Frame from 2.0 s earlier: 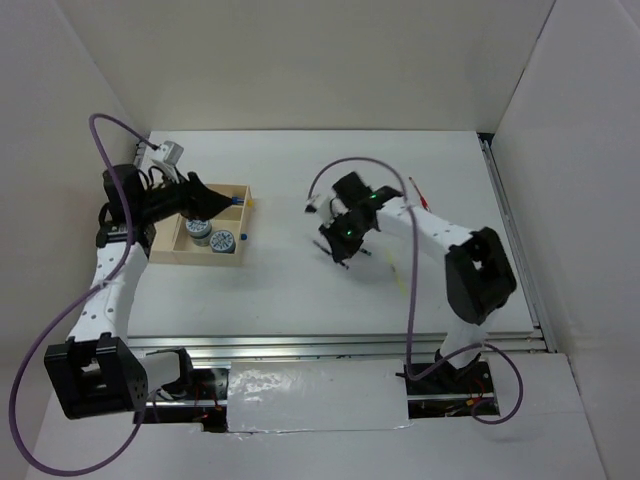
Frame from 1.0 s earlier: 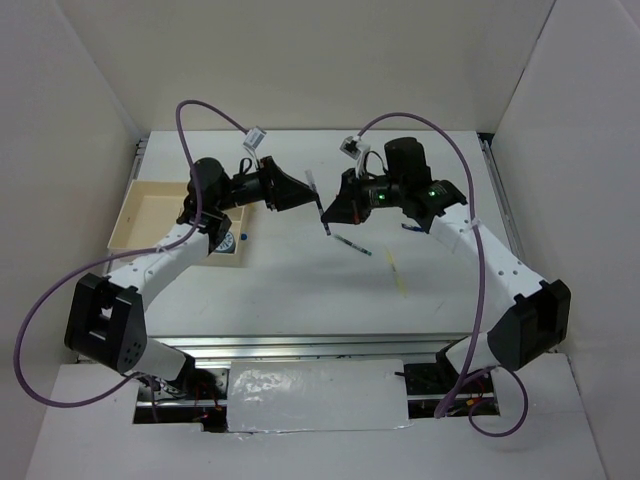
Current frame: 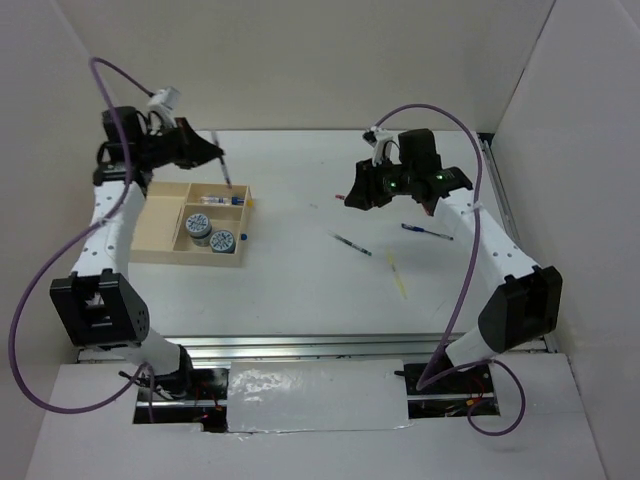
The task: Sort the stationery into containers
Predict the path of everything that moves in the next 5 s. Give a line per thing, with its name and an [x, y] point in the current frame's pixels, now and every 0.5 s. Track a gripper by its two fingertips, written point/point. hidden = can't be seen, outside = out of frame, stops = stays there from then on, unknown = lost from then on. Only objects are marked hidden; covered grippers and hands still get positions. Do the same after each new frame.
dark red pen: [221, 159] [166, 191] [172, 226] [173, 223] [167, 222] [167, 222] hidden hidden [167, 222] stops
green pen: [350, 243] [350, 243] [350, 243] [350, 243] [350, 243] [347, 234] [336, 198] [328, 197] [329, 200] [327, 196] [321, 192]
robot's left gripper: [221, 151]/[221, 151] [131, 177]/[131, 177] [173, 214]/[173, 214] [175, 206]/[183, 205] [159, 183]/[171, 181] [147, 143]/[177, 143] [247, 174]/[263, 184] [304, 186]/[313, 193] [320, 186]/[325, 190] [323, 183]/[325, 185] [324, 183]/[325, 183]
robot's right gripper: [345, 203]/[354, 198] [351, 224]/[360, 219] [356, 228]/[366, 222] [355, 238]/[366, 232] [352, 240]/[360, 236] [353, 246]/[354, 245] [336, 202]/[337, 201] [331, 205]/[331, 205] [329, 206]/[329, 205] [328, 201]/[329, 201] [328, 200]/[330, 198]

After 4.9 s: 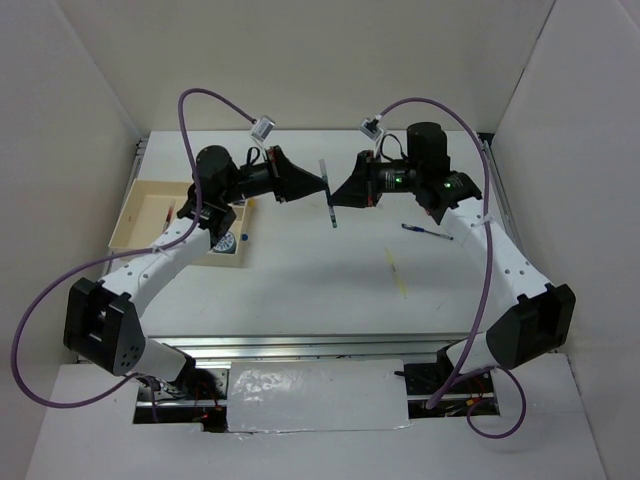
green pen: [328, 193] [274, 188] [146, 185] [151, 218] [156, 220] stops
yellow highlighter pen: [396, 272] [396, 272] [396, 272] [396, 272] [389, 266] [376, 253] [363, 241] [350, 229] [337, 217] [331, 210] [248, 199]
robot's left gripper: [325, 182]/[326, 183] [270, 177]/[271, 177] [145, 169]/[147, 169] [155, 205]/[157, 205] [154, 210]/[168, 211] [146, 168]/[165, 169] [178, 165]/[197, 168] [301, 214]/[310, 225] [332, 207]/[335, 214] [333, 210]/[333, 210] [221, 162]/[221, 162]
robot's right gripper: [328, 200]/[330, 198] [344, 193]/[349, 191] [352, 205]/[359, 203] [362, 214]/[370, 212] [388, 246]/[398, 243] [391, 267]/[400, 264] [381, 262]/[381, 261] [336, 205]/[337, 205] [329, 204]/[330, 204] [329, 202]/[330, 201] [369, 189]/[380, 187]

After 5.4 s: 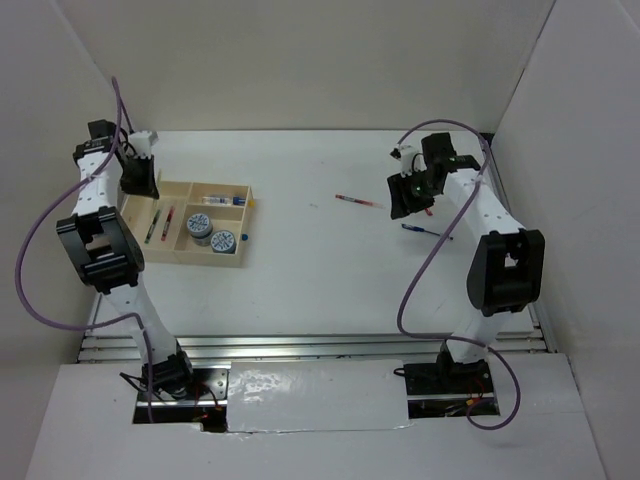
yellow highlighter pen: [156, 191] [157, 209] [156, 222] [156, 226] [156, 226] hidden hidden hidden hidden hidden hidden
blue pen: [427, 232] [427, 232] [427, 232] [428, 229] [428, 229] [427, 228] [427, 228] [429, 229] [410, 220] [380, 207] [340, 194]
robot's left gripper: [157, 196]/[157, 196] [160, 220]/[160, 220] [159, 230]/[159, 230] [155, 232]/[167, 233] [152, 163]/[179, 166] [253, 180]/[273, 192] [256, 183]/[278, 197] [255, 185]/[277, 199] [254, 186]/[276, 199] [247, 191]/[262, 193] [293, 183]/[300, 193]
robot's right gripper: [393, 217]/[406, 212] [426, 229]/[437, 222] [434, 238]/[444, 231] [438, 236]/[440, 235] [402, 219]/[402, 219] [395, 214]/[403, 208] [438, 229]/[446, 224] [436, 236]/[442, 232] [430, 239]/[432, 237] [386, 219]/[386, 219] [319, 197]/[319, 196]

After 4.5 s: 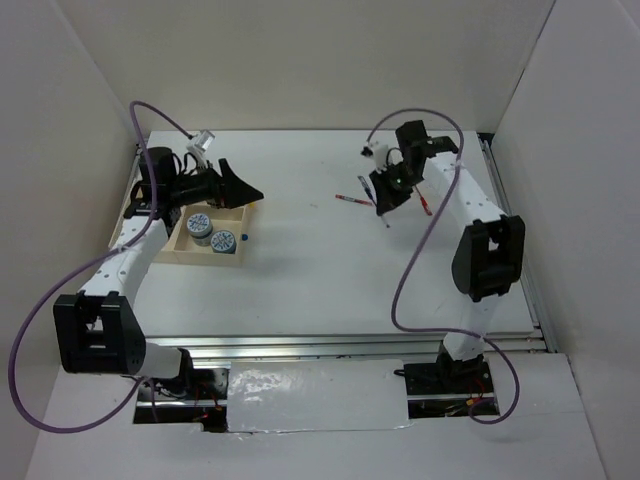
blue pen: [374, 201] [338, 194] [308, 187] [306, 185] [290, 187] [189, 167] [184, 187] [179, 206] [174, 226] stops
orange-red pen with clear cap: [359, 201] [359, 201] [359, 201] [359, 201] [359, 201] [359, 201] [359, 201] [359, 200] [359, 200] [348, 196] [334, 192]
robot's left gripper: [249, 192]/[263, 194] [296, 184]/[303, 194] [313, 190]/[314, 193] [311, 185]/[311, 186] [306, 179]/[307, 179] [180, 163]/[183, 163] [156, 203]/[159, 204] [155, 217]/[167, 217] [157, 215]/[171, 215] [159, 193]/[173, 193] [235, 179]/[246, 194]
robot's right gripper: [379, 213]/[379, 213] [317, 198]/[317, 198] [309, 203]/[310, 203] [306, 201]/[306, 201] [303, 210]/[307, 203] [330, 200]/[344, 190] [348, 208]/[361, 199] [363, 201]/[374, 194] [363, 210]/[371, 204] [364, 211]/[364, 211] [343, 204]/[344, 204]

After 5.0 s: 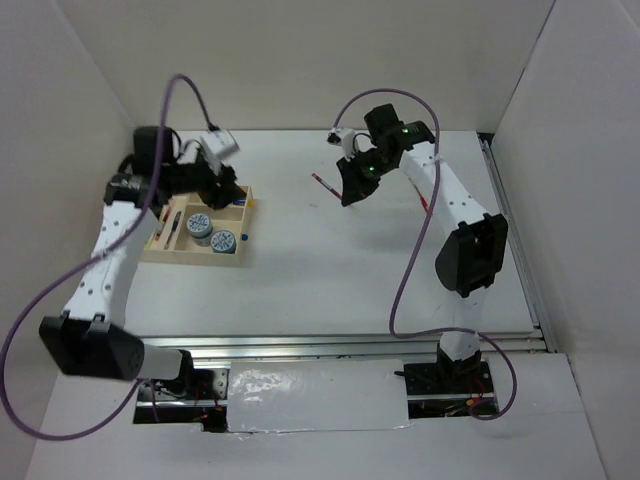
orange-red pen with clear cap: [334, 192] [323, 220] [312, 249] hidden [245, 226] [146, 198] [151, 210] [155, 222] [157, 228] hidden hidden
red gel pen: [421, 196] hidden hidden hidden [421, 196] [421, 196] [421, 196] [421, 196] [414, 198] [385, 206] [357, 218]
robot's left gripper: [236, 180]/[246, 195] [273, 222]/[273, 242] [299, 248]/[294, 266] [296, 263]/[295, 264] [246, 211]/[246, 212] [150, 199]/[151, 199] [150, 217]/[152, 217] [146, 219]/[154, 219] [153, 222]/[162, 222] [159, 193]/[175, 198] [274, 233]/[274, 257]
robot's right gripper: [343, 204]/[344, 204] [321, 248]/[322, 248] [309, 264]/[309, 264] [311, 262]/[315, 257] [391, 185]/[403, 184] [418, 189]/[430, 189] [420, 204]/[430, 204] [420, 205]/[429, 204] [422, 208]/[428, 208] [421, 216]/[423, 215] [357, 237]/[359, 236]

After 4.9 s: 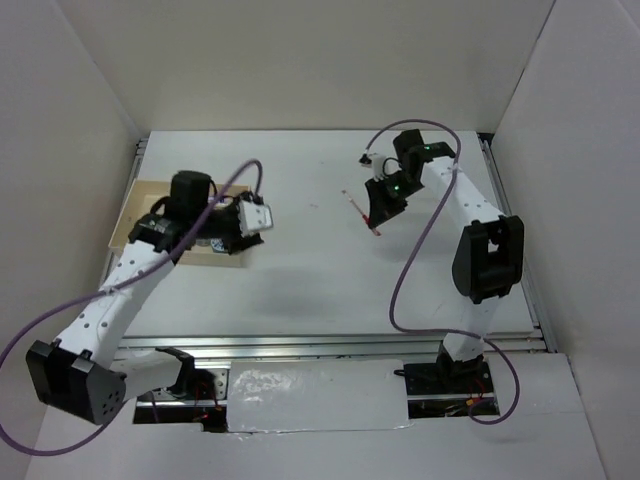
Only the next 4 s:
red gel pen: [361, 212] [340, 243] [321, 271] hidden [177, 183] [158, 197] [152, 210] [161, 221] [162, 224]
robot's left gripper: [259, 216]/[263, 240] [301, 259]/[294, 278] [310, 261]/[303, 277] [309, 270]/[308, 273] [224, 194]/[226, 196] [155, 199]/[158, 199] [151, 214]/[154, 213] [147, 202]/[176, 202] [164, 191]/[197, 209]
robot's right gripper: [371, 227]/[372, 226] [334, 266]/[335, 266] [324, 278]/[325, 277] [324, 279]/[325, 277] [381, 210]/[389, 209] [404, 232]/[417, 233] [430, 233]/[445, 234] [444, 237]/[461, 238] [461, 253]/[488, 249]

